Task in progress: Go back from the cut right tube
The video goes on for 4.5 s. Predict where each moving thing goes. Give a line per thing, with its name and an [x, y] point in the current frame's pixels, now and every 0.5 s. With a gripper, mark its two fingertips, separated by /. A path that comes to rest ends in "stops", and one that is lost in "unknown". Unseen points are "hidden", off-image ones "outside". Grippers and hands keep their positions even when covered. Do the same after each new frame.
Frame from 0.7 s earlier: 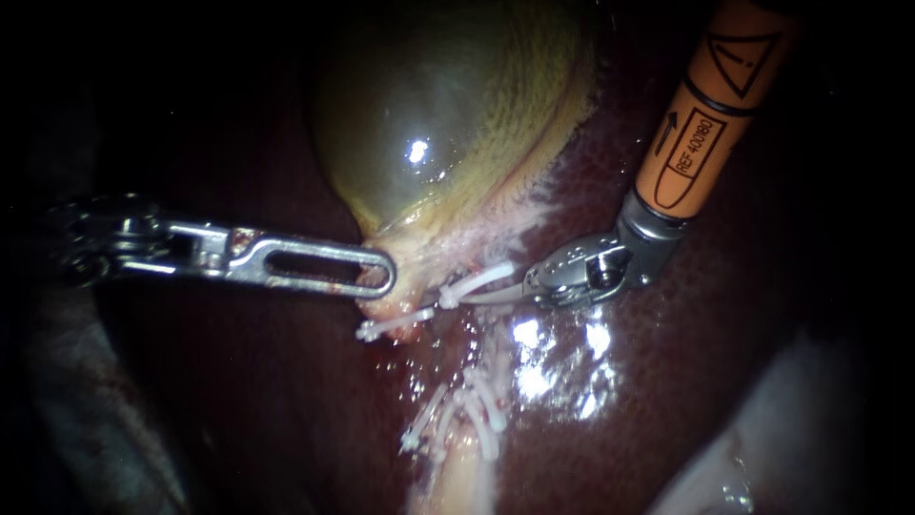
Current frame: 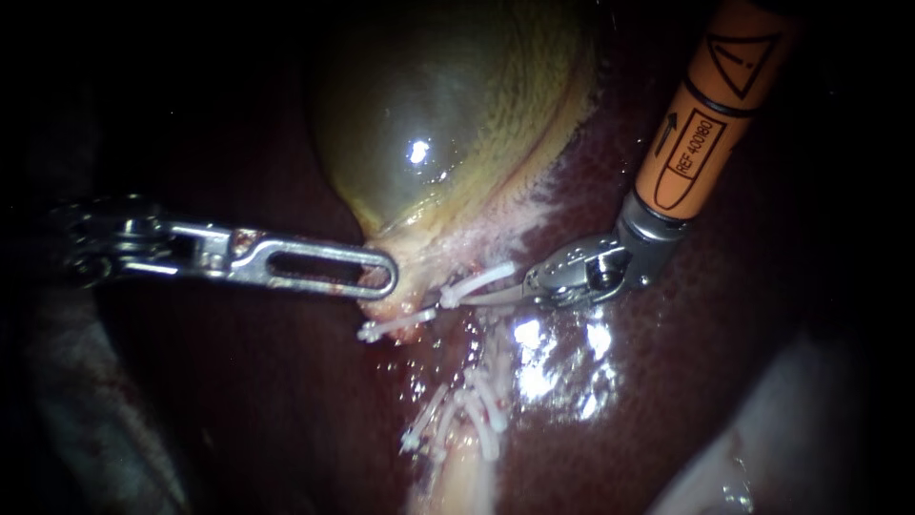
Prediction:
gallbladder with clipped tubes: [448, 126] [448, 126] [448, 126] [448, 126] [448, 126] [448, 125] [453, 123] [461, 126] [469, 131] [470, 132]
left forceps gripper: [397, 275]/[392, 280] [397, 275]/[392, 280] [397, 275]/[392, 280] [397, 275]/[392, 280] [397, 275]/[392, 280] [399, 274]/[393, 280] [408, 274]/[402, 280] [433, 285]/[428, 291] [466, 296]/[461, 300] [473, 298]/[467, 302]
right scissors gripper: [433, 300]/[435, 305] [432, 303]/[436, 311] [437, 302]/[447, 322] [458, 294]/[475, 335] [506, 284]/[524, 331] [551, 276]/[563, 326] [562, 267]/[575, 326] [558, 265]/[566, 331] stops

